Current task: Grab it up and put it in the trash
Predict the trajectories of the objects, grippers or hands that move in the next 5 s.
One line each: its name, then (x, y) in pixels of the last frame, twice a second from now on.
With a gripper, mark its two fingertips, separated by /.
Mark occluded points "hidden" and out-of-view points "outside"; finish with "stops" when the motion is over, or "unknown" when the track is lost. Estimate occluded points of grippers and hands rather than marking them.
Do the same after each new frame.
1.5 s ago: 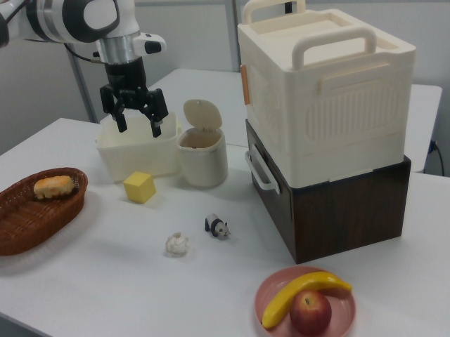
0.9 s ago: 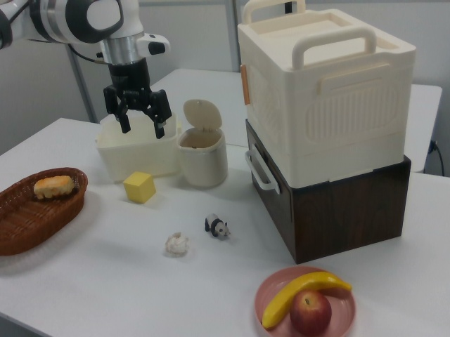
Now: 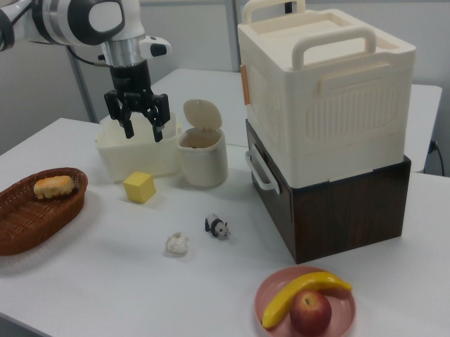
crumpled white paper ball: (176, 244) (176, 244) (176, 244) (176, 244) (180, 235) (184, 220) (184, 175) (183, 143) hidden hidden hidden
gripper: (159, 140)/(132, 137) (168, 164)/(139, 163) (184, 208)/(156, 208) (193, 231)/(166, 232) (191, 243)/(169, 245) (186, 236)/(180, 236) (184, 164)/(178, 164) (187, 132)/(181, 131) (200, 128)/(182, 124) (183, 137)/(161, 133) (149, 136)/(121, 130)

